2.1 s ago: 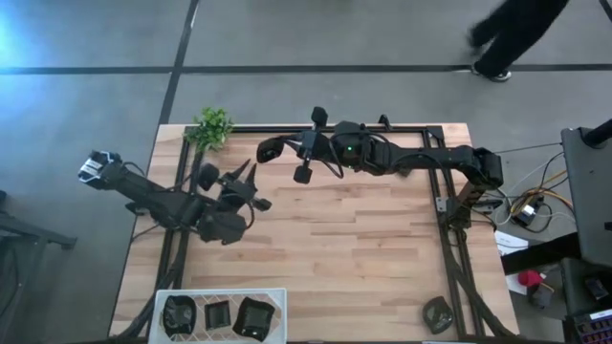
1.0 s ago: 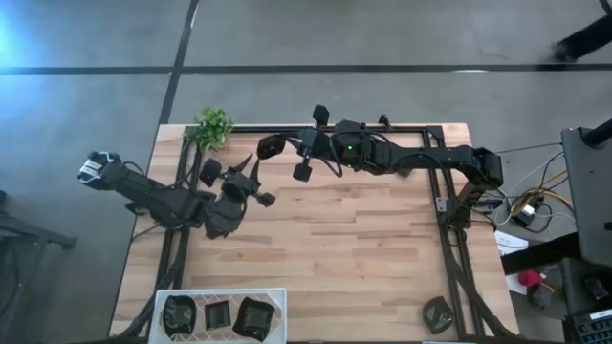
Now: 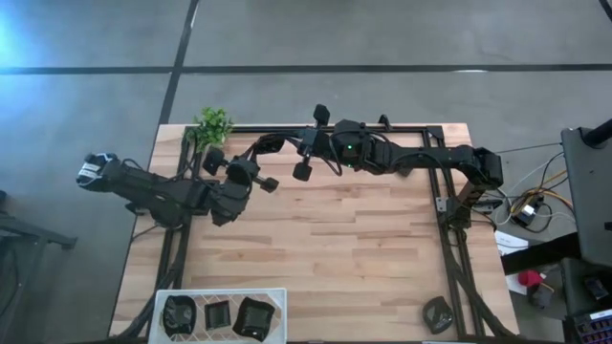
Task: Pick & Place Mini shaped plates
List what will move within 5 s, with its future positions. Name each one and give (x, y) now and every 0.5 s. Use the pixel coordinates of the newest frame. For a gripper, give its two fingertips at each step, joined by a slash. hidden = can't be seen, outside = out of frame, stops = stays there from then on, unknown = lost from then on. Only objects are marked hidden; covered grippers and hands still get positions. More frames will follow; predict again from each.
black shell-shaped mini plate: (270, 144) (267, 144) (260, 155) (251, 202) (222, 243) (193, 283) (175, 313) stops
robot's left gripper: (256, 144)/(256, 144) (255, 143)/(255, 143) (247, 147)/(247, 147) (245, 186)/(245, 186) (213, 223)/(213, 223) (193, 265)/(193, 265) (181, 301)/(181, 301) (182, 309)/(182, 309) (186, 307)/(184, 308) stops
robot's right gripper: (281, 135)/(281, 134) (280, 141)/(282, 135) (286, 155)/(290, 143) (300, 158)/(303, 144) (301, 159)/(304, 146) (300, 169)/(302, 157) stops

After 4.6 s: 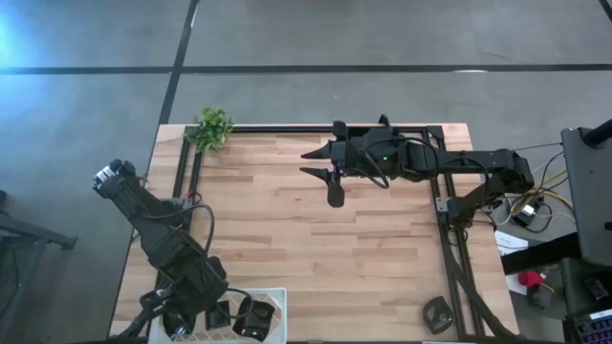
robot's left gripper: (186, 304)/(182, 307) (187, 304)/(183, 307) (185, 305)/(182, 308) (186, 303)/(180, 308) (186, 304)/(179, 310) (219, 270)/(214, 277) (245, 211)/(247, 219) (245, 197)/(249, 204) (247, 185)/(251, 192) stops
robot's right gripper: (301, 168)/(302, 158) (301, 168)/(302, 158) (301, 168)/(302, 158) (301, 167)/(302, 158) (301, 167)/(302, 159) (302, 167)/(303, 160) (326, 149)/(327, 145) (345, 120)/(348, 117) (360, 119)/(367, 117) (366, 130)/(371, 129) (368, 134)/(374, 133)

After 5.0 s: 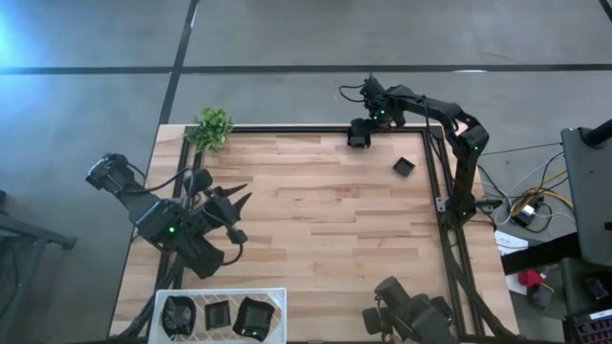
black wavy square plate: (359, 138) (358, 139) (357, 140) (354, 141) (341, 137) (326, 135) (306, 141) (292, 148) (286, 155) stops
robot's left gripper: (247, 185)/(251, 191) (247, 185)/(251, 191) (247, 186)/(251, 193) (248, 187)/(252, 194) (248, 187)/(252, 194) (248, 182)/(252, 189) (257, 176)/(261, 182) (267, 162)/(271, 167) (272, 150)/(276, 156) (271, 144)/(275, 149) (273, 146)/(273, 146)
robot's right gripper: (368, 134)/(374, 133) (366, 138)/(371, 137) (366, 138)/(367, 138) (360, 138)/(360, 138) (353, 129)/(353, 129) (337, 127)/(337, 127) (316, 130)/(316, 130) (301, 138)/(301, 138) (296, 145)/(296, 145) stops

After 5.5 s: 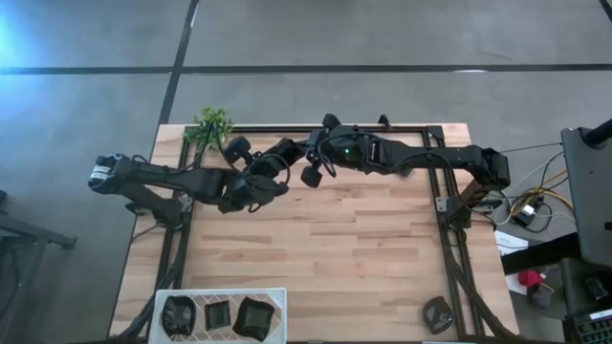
black wavy square plate: (286, 154) (285, 154) (274, 179) (257, 221) (244, 262) (251, 296) (257, 306) (251, 317) (249, 322) (252, 321) (253, 319)
robot's left gripper: (274, 147)/(274, 147) (274, 147)/(274, 147) (272, 156)/(272, 157) (255, 201)/(255, 201) (239, 254)/(239, 254) (247, 284)/(247, 284) (250, 294)/(250, 294) (246, 306)/(246, 306) (245, 307)/(245, 307) (247, 302)/(246, 307) (251, 295)/(249, 300)
robot's right gripper: (295, 145)/(295, 144) (295, 148)/(298, 140) (315, 154)/(319, 144) (336, 160)/(339, 151) (336, 163)/(339, 155) stops

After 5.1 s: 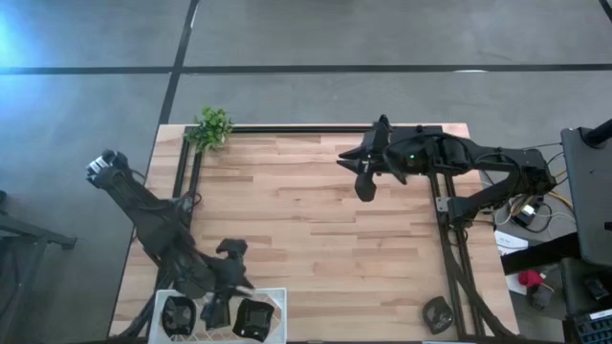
small black square dish: hidden (404, 167) (404, 167) (404, 167) (404, 167) (403, 168) (403, 168) (401, 168) (391, 166) (365, 172) (327, 183)
robot's left gripper: (253, 290)/(251, 296) (254, 221)/(256, 226) (250, 208)/(252, 212) (251, 210)/(253, 214) (252, 210)/(254, 215) stops
robot's right gripper: (338, 162)/(339, 158) (369, 154)/(370, 153) (378, 160)/(379, 159) (392, 162)/(395, 161) (392, 168)/(397, 166) (395, 172)/(401, 170) (398, 172)/(404, 170) (401, 172)/(402, 171) (385, 170)/(386, 170) (360, 174)/(360, 174) (323, 187)/(323, 187)

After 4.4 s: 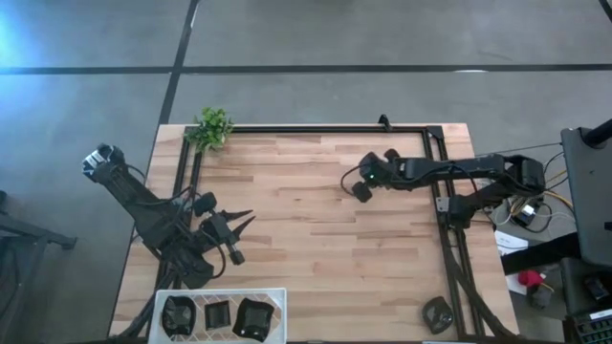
small black square dish: (370, 170) (332, 182) (313, 190) (307, 197) stops
robot's left gripper: (252, 211)/(254, 215) (253, 214)/(256, 219) (254, 214)/(256, 219) (254, 215)/(256, 219) (254, 215)/(256, 219) (255, 212)/(258, 217) (266, 193)/(269, 196) (275, 188)/(278, 191) (280, 189)/(283, 191) (291, 188)/(294, 189) (293, 192)/(297, 193)
robot's right gripper: (365, 173)/(365, 173) (327, 185)/(327, 185) (308, 199)/(308, 199) (308, 201)/(308, 201) (308, 205)/(308, 200) (306, 207)/(307, 200) (318, 209)/(319, 204) (337, 205)/(337, 200) (348, 200)/(348, 195) (349, 199)/(349, 194) (353, 194)/(353, 189)

